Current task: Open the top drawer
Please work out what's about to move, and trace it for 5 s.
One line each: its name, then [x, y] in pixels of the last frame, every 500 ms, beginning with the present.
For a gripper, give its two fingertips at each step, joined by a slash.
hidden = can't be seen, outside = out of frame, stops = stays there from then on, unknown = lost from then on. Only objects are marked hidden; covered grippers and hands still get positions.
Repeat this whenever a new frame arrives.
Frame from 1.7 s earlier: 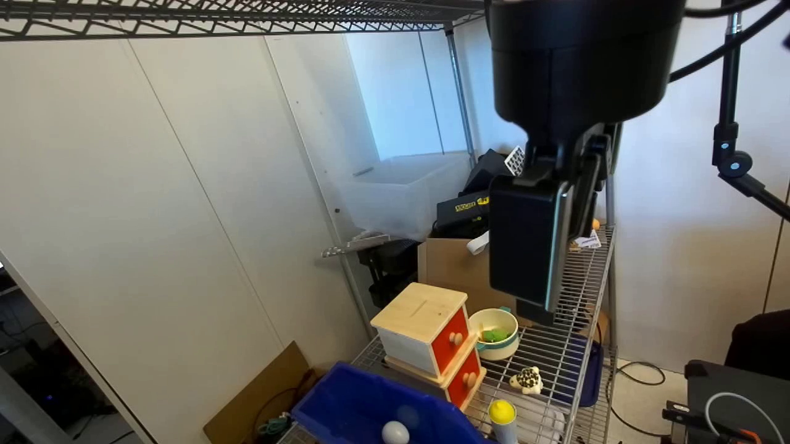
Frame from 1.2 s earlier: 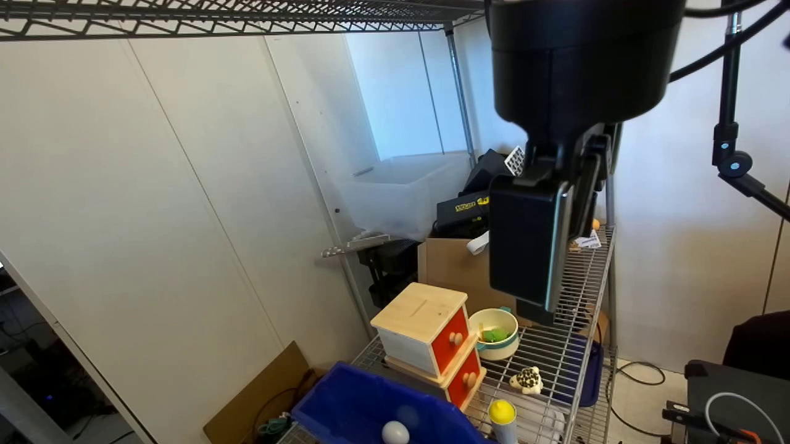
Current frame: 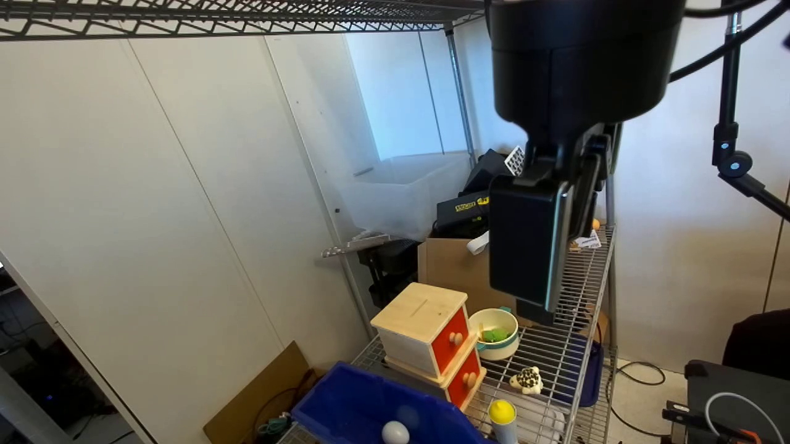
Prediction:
gripper: [573, 231]/[535, 307] [574, 229]/[536, 304] [586, 232]/[551, 301] [619, 262]/[604, 332] [657, 283]/[665, 359] [686, 258]/[701, 327] [677, 225]/[672, 270] [672, 228]/[661, 267] [658, 240]/[653, 286] stops

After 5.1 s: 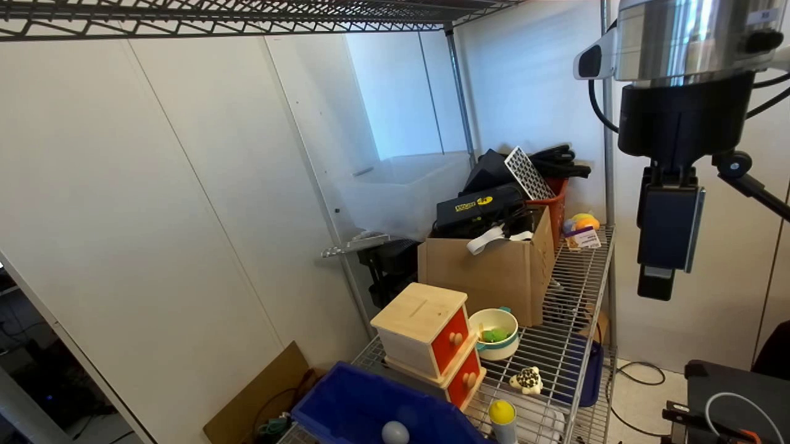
gripper: [657, 244]/[653, 291] [657, 244]/[653, 291] [657, 244]/[653, 291] [657, 244]/[653, 291] [657, 245]/[653, 292] [633, 267]/[619, 310] [604, 295]/[585, 336] [600, 314]/[580, 356] [592, 317]/[571, 359] [570, 317]/[551, 355] [572, 319]/[552, 357]

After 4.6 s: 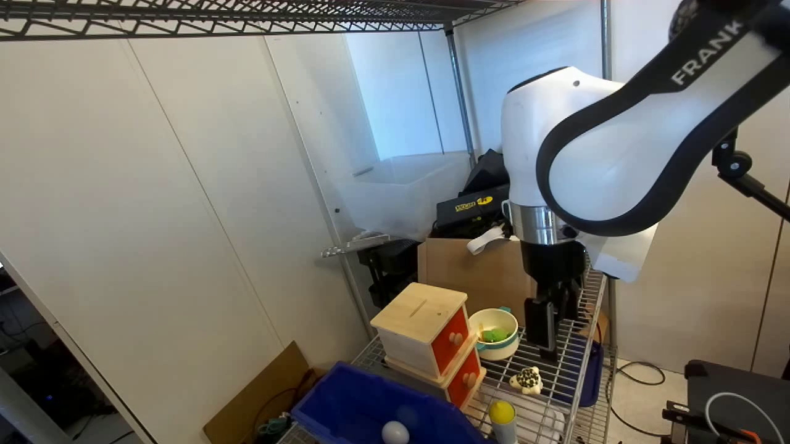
gripper: [570, 318]/[551, 356] [574, 319]/[554, 357] [576, 307]/[552, 347] [571, 315]/[545, 354] [564, 327]/[541, 367] [557, 327]/[538, 368] [556, 331]/[537, 372] stops

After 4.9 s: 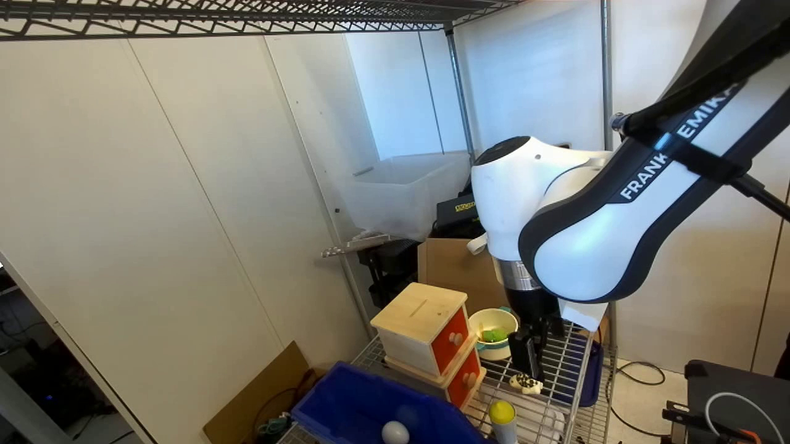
gripper: [558, 334]/[539, 375] [554, 345]/[536, 385] [521, 338]/[510, 378] [502, 337]/[494, 378] [496, 333]/[490, 374] [497, 319]/[493, 361] [492, 327]/[490, 370] [487, 335]/[484, 379] [480, 318]/[475, 360] stops

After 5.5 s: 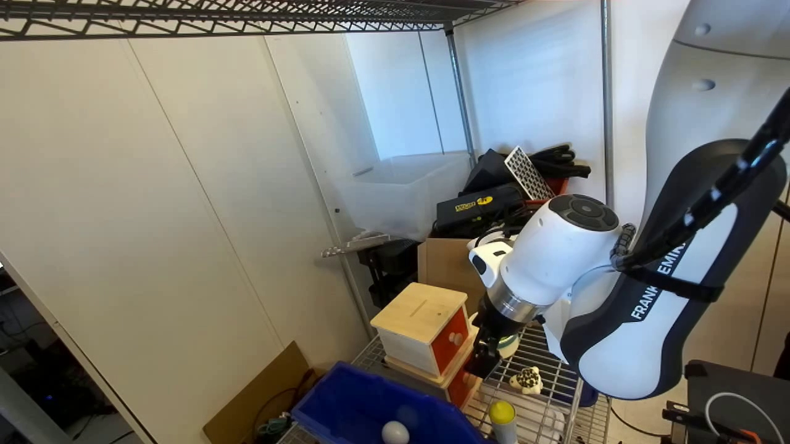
gripper: [476, 327]/[470, 369] [476, 329]/[467, 369] [484, 318]/[473, 355] [485, 322]/[469, 356] [487, 319]/[469, 352] [486, 320]/[468, 353] [483, 319]/[465, 352] [480, 317]/[461, 349] stops

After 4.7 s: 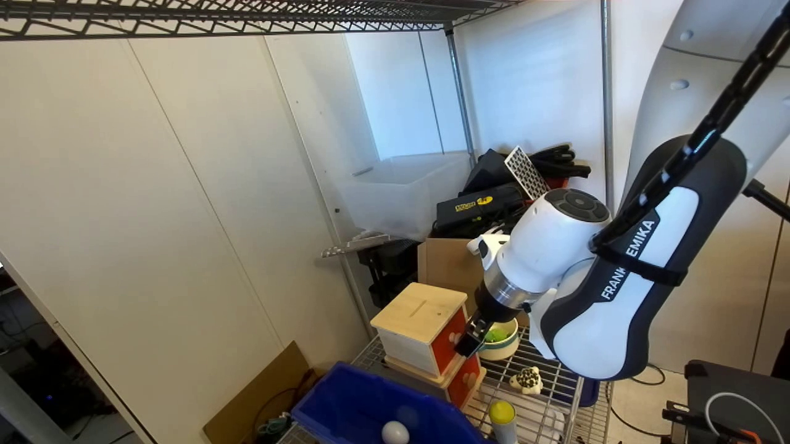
gripper: [477, 320]/[459, 351] [475, 322]/[458, 351] [471, 325]/[457, 351] [467, 331]/[458, 348] [464, 335]/[459, 344] [467, 330]/[457, 349] [472, 320]/[454, 353] [470, 320]/[452, 352] [464, 329]/[453, 350] [460, 336]/[455, 345] [460, 336]/[455, 345]

